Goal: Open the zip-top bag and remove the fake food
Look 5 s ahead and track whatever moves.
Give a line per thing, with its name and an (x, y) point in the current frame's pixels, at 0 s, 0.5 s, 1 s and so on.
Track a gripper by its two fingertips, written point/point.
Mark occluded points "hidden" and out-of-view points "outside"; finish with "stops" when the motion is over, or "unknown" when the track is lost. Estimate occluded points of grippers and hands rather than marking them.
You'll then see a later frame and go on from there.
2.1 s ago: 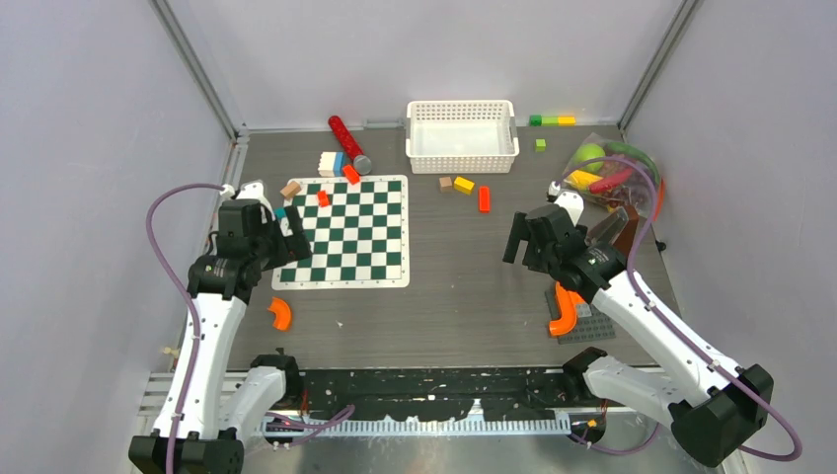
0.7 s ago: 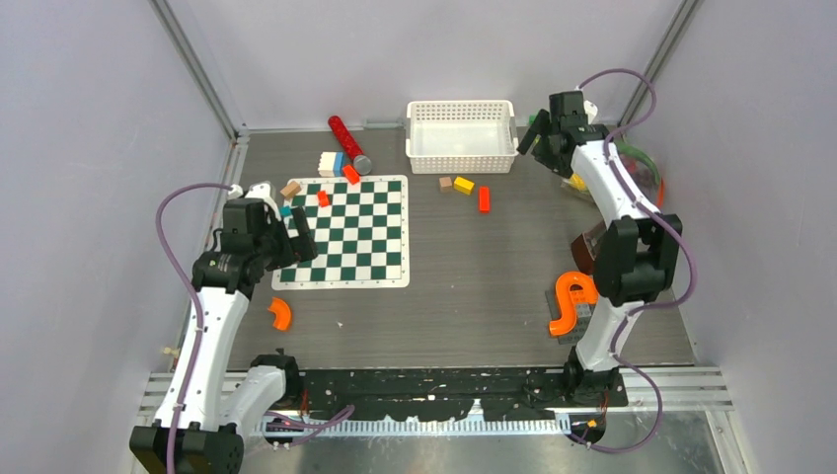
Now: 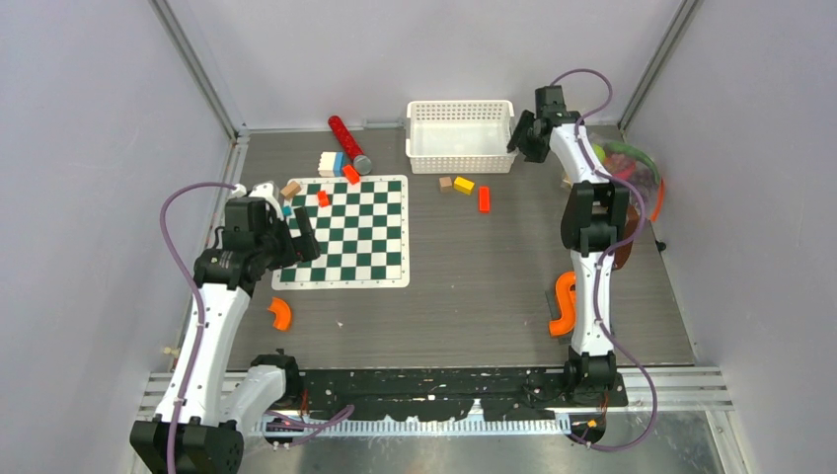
white plastic basket: (462, 136) (469, 135) (444, 164) (410, 202) (375, 239) stops
clear zip-top bag of fake food: (613, 175) (613, 175) (613, 175) (613, 175) (613, 175) (613, 175) (613, 175) (613, 176) (613, 178) (557, 164) (510, 191)
robot's left gripper: (280, 257)/(319, 247) (280, 257)/(319, 247) (280, 257)/(319, 247) (270, 255)/(311, 244) stops
robot's right gripper: (508, 151)/(524, 158) (514, 154)/(519, 156) (487, 150)/(492, 151) (434, 236)/(439, 236) (423, 231)/(451, 232) (494, 188)/(526, 199) (570, 144)/(601, 168) (570, 150)/(598, 169) (582, 177)/(582, 177) (591, 131)/(591, 131) (498, 153)/(498, 153)

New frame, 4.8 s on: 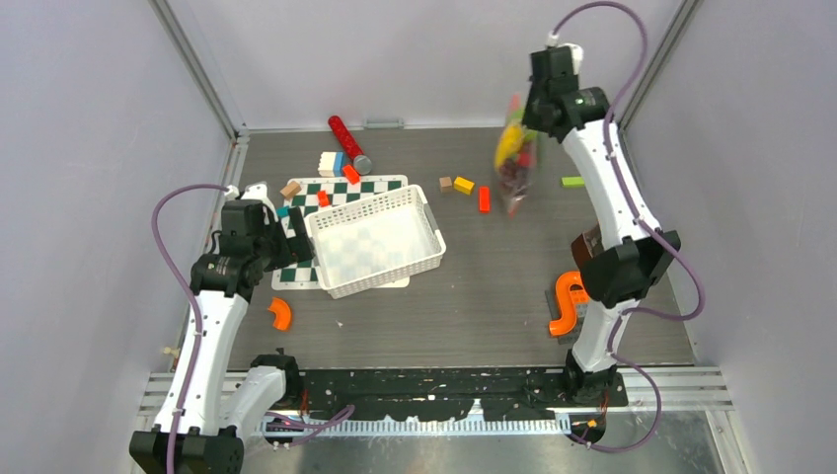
clear zip-top bag of fake food: (517, 155) (503, 227) (489, 288) (478, 307) (478, 307) (478, 308) (479, 308) (480, 310) (488, 299) (487, 298) (477, 305)
robot's left gripper: (272, 256)/(312, 246) (269, 256)/(309, 245) (269, 256)/(307, 245) (294, 244)/(331, 236) (328, 237)/(364, 238) (324, 242)/(361, 244) (324, 243)/(361, 245) (326, 244)/(363, 246) (333, 220)/(368, 225) (338, 212)/(371, 221) (374, 201)/(390, 228)
robot's right gripper: (537, 120)/(537, 120) (493, 198)/(493, 198) (480, 281)/(481, 281) (468, 294)/(510, 291) (511, 254)/(545, 273) (497, 239)/(518, 254) (491, 255)/(505, 265) (500, 261)/(500, 261) (507, 237)/(507, 237) (483, 250)/(483, 250) (472, 267)/(472, 267)

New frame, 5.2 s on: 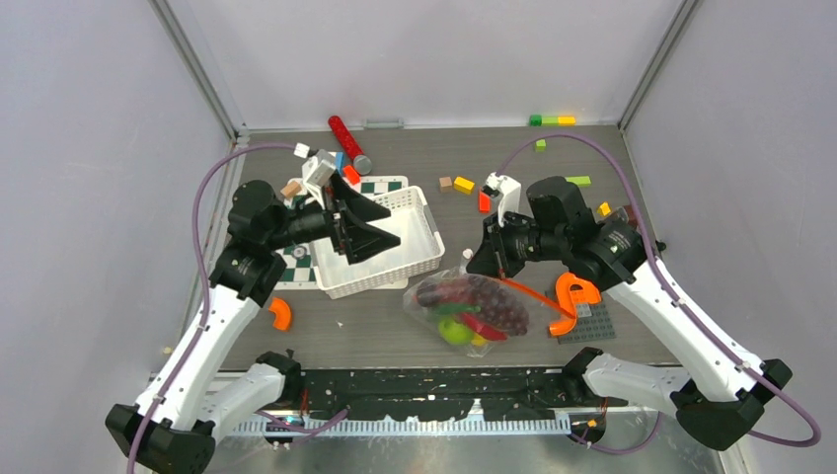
clear zip-top bag of fake food: (473, 308) (455, 297) (447, 297) (443, 298) (438, 299) (442, 302) (449, 299) (442, 309) (444, 317) stops
robot's left gripper: (391, 213)/(400, 239) (418, 229)/(424, 257) (438, 242)/(447, 265) (450, 259)/(450, 260) (450, 267)/(450, 268) (450, 265)/(451, 273) (452, 266)/(452, 268) (454, 275)/(454, 276) (457, 283)/(457, 284) stops
robot's right gripper: (469, 267)/(469, 267) (455, 253)/(455, 253) (445, 247)/(445, 247) (443, 248)/(444, 247) (456, 264)/(467, 251) (460, 262)/(460, 262) (460, 268)/(460, 268) (455, 274)/(466, 258) (451, 268)/(459, 253) (453, 268)/(455, 263) (452, 273)/(455, 266)

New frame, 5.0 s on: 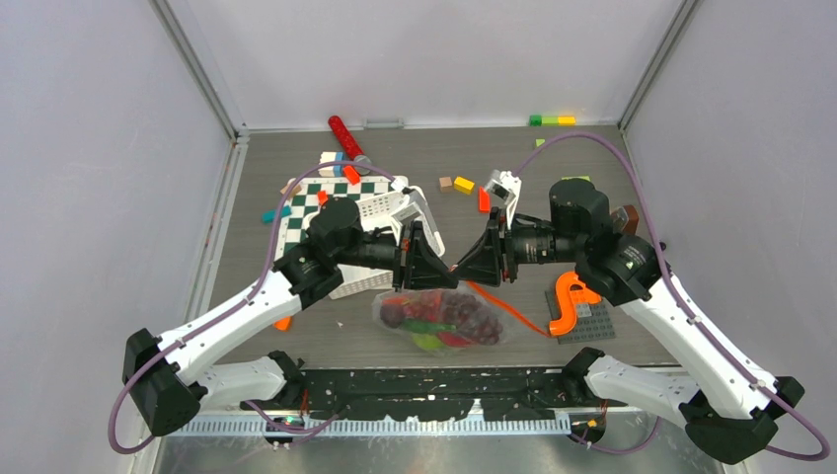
clear zip-top bag of fake food: (447, 314) (446, 312) (444, 306) (438, 292) (423, 287) (417, 281) (416, 281) (417, 284) (417, 286) (410, 289) (418, 297)
robot's left gripper: (458, 283)/(458, 284) (459, 281)/(459, 282) (455, 269)/(455, 270) (430, 249)/(431, 250) (393, 238)/(394, 239) (381, 233)/(382, 234) (382, 233)/(382, 234) (385, 237)/(386, 238) (391, 239)/(391, 240) (420, 255)/(421, 256) (424, 262)/(424, 263)
robot's right gripper: (452, 273)/(455, 267) (457, 273)/(458, 271) (468, 274)/(469, 272) (477, 275)/(478, 273) (479, 279)/(480, 277) (482, 288)/(483, 286) (489, 294)/(490, 293) (491, 298)/(493, 297) (492, 300)/(494, 298) (475, 297)/(490, 281) (474, 277)/(488, 264)

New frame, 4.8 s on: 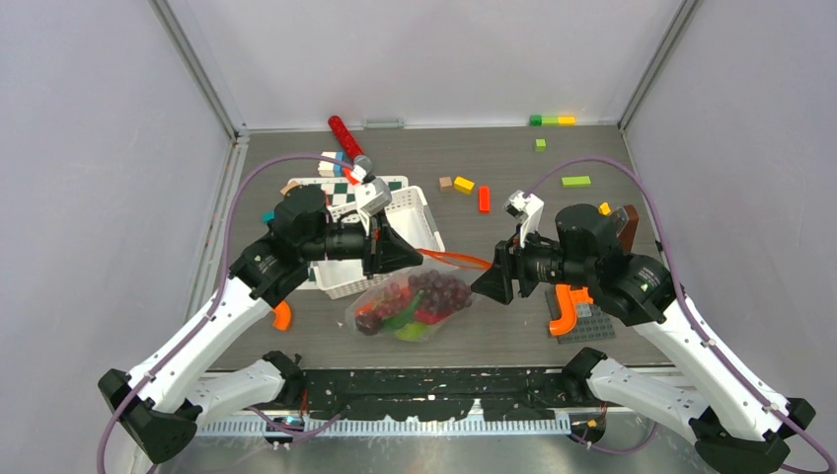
clear zip-top bag of fake food: (415, 297) (422, 296) (415, 304) (417, 303) (419, 302) (421, 301) (422, 300) (429, 299) (458, 298) (529, 287) (515, 285)
robot's left gripper: (423, 258)/(423, 259) (424, 264)/(425, 264) (425, 264)/(426, 265) (426, 266)/(426, 267) (426, 266)/(426, 267) (426, 266)/(427, 267) (427, 264)/(428, 264) (426, 260)/(426, 261) (410, 230)/(427, 260) (394, 236)/(414, 254) (390, 271)/(412, 273)
robot's right gripper: (473, 285)/(487, 271) (471, 277)/(485, 264) (463, 277)/(476, 264) (468, 273)/(480, 258) (465, 272)/(477, 257) (460, 276)/(471, 262) (459, 281)/(463, 275) (462, 284)/(463, 283) (489, 267)/(489, 267) (516, 259)/(516, 259) (484, 259)/(484, 259)

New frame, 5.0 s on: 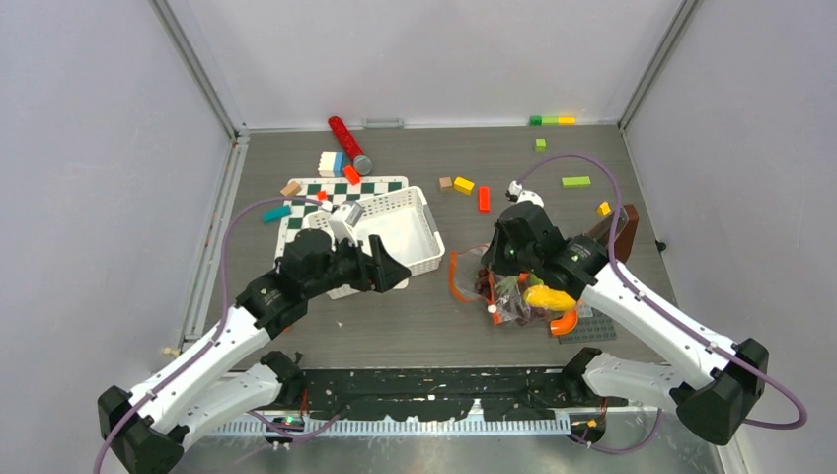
clear zip-top bag of fake food: (515, 285) (506, 285) (500, 284) stops
robot's left gripper: (387, 267)/(410, 271) (416, 279)/(434, 276) (429, 281)/(440, 279) (428, 293)/(442, 289) (441, 286)/(450, 282) (445, 285)/(446, 285) (437, 280)/(438, 279) (427, 283)/(445, 282) (454, 278)/(461, 278) (465, 286)/(472, 286) (459, 287)/(472, 287)

